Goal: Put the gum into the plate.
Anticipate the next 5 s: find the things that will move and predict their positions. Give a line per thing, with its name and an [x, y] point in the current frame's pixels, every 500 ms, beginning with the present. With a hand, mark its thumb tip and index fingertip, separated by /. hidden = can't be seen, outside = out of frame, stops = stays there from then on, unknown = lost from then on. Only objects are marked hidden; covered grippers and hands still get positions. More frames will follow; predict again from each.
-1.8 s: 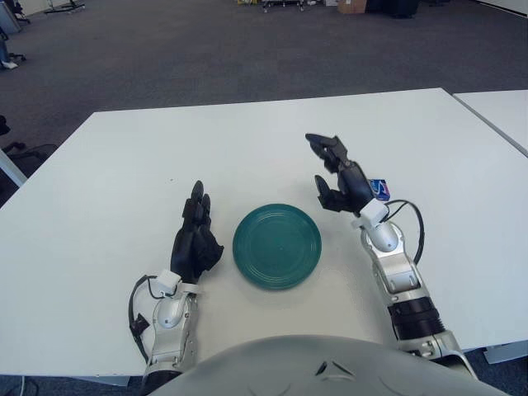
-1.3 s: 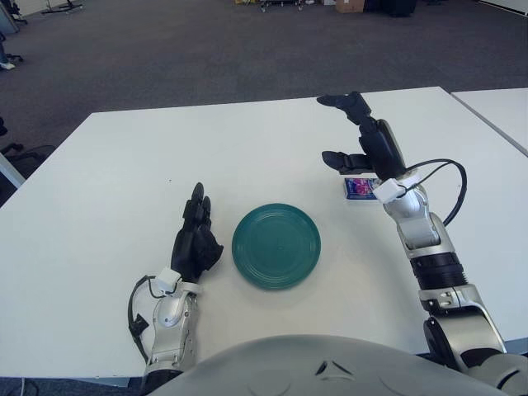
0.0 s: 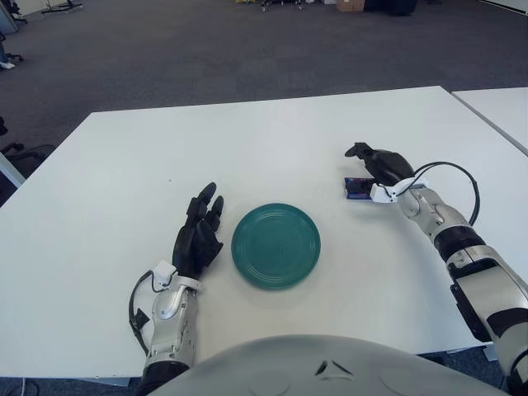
right robot hand: [357, 185]/[345, 155] [360, 186]/[348, 156] [364, 186]/[351, 158] [369, 189]/[359, 158] [368, 191]/[360, 159] [371, 200]/[362, 167] [373, 207]/[364, 174] [371, 211]/[358, 177] [369, 211]/[355, 177] [365, 204]/[353, 172] [359, 200]/[350, 168]

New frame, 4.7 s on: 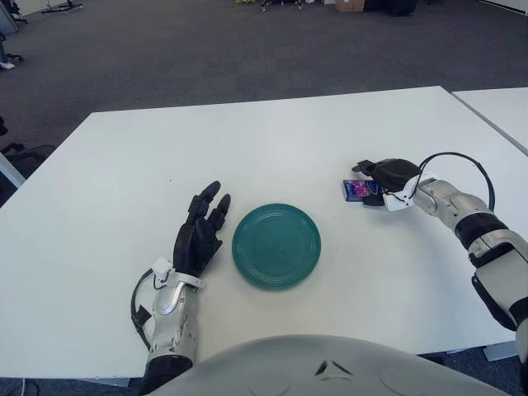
blue and pink gum pack: [365, 191] [363, 187] [364, 186] [365, 186] [366, 185] [359, 171] [349, 154] [325, 148] [304, 168] [288, 194] [283, 214]
right robot hand: [363, 200]/[351, 169] [358, 200]/[350, 169] [358, 199]/[351, 169] [359, 199]/[353, 170] [360, 198]/[355, 171] [353, 185]/[349, 158] [343, 170]/[340, 142] [321, 166]/[315, 135] [303, 188]/[293, 157] [290, 215]/[273, 183] [289, 233]/[266, 203]

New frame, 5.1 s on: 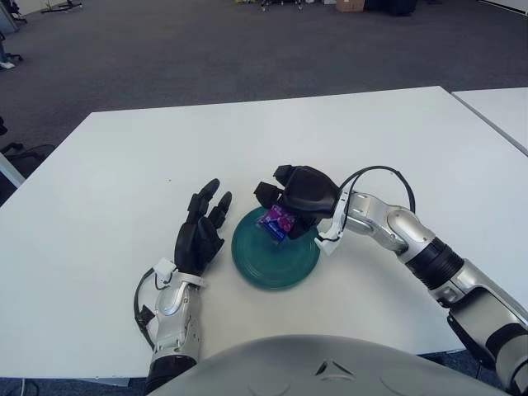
blue and pink gum pack: [282, 217] [281, 227] [280, 230] [276, 233] [271, 238] stops
left robot hand: [204, 219]/[218, 180] [205, 218]/[218, 179] [204, 218]/[217, 179] [202, 218]/[215, 179] [201, 218]/[215, 179] [199, 218]/[213, 177] [197, 219]/[212, 175] [196, 221]/[211, 178] [196, 224]/[210, 183] stops
right robot hand: [289, 237]/[266, 206] [289, 246]/[264, 216] [287, 249]/[263, 218] [285, 248]/[260, 216] [283, 246]/[255, 212] [286, 244]/[249, 204] [283, 240]/[243, 192] [285, 214]/[254, 171] [291, 175]/[276, 144] [320, 175]/[306, 150] [349, 174]/[337, 156]

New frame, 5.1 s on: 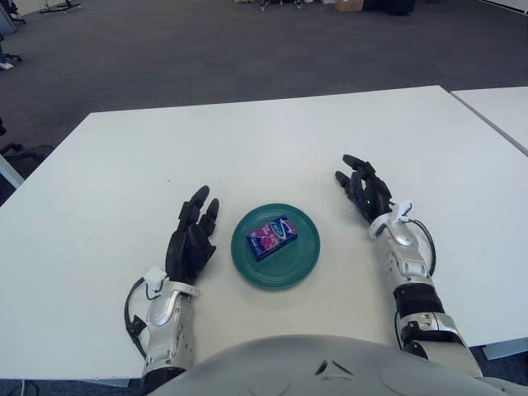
left robot hand: [193, 226]/[207, 186] [208, 228]/[209, 186] [210, 224]/[206, 181] [207, 222]/[204, 176] [203, 220]/[205, 172] [203, 216]/[206, 168] [212, 210]/[201, 163] [227, 206]/[203, 158] [241, 207]/[208, 155] [243, 209]/[206, 157] [246, 210]/[205, 158]
right robot hand: [355, 174]/[343, 157] [339, 186]/[332, 162] [333, 192]/[330, 161] [333, 191]/[329, 159] [330, 190]/[322, 155] [324, 190]/[313, 152] [316, 189]/[315, 148] [310, 191]/[318, 147] [305, 195]/[320, 150] [304, 198]/[320, 153] [304, 199]/[321, 153]

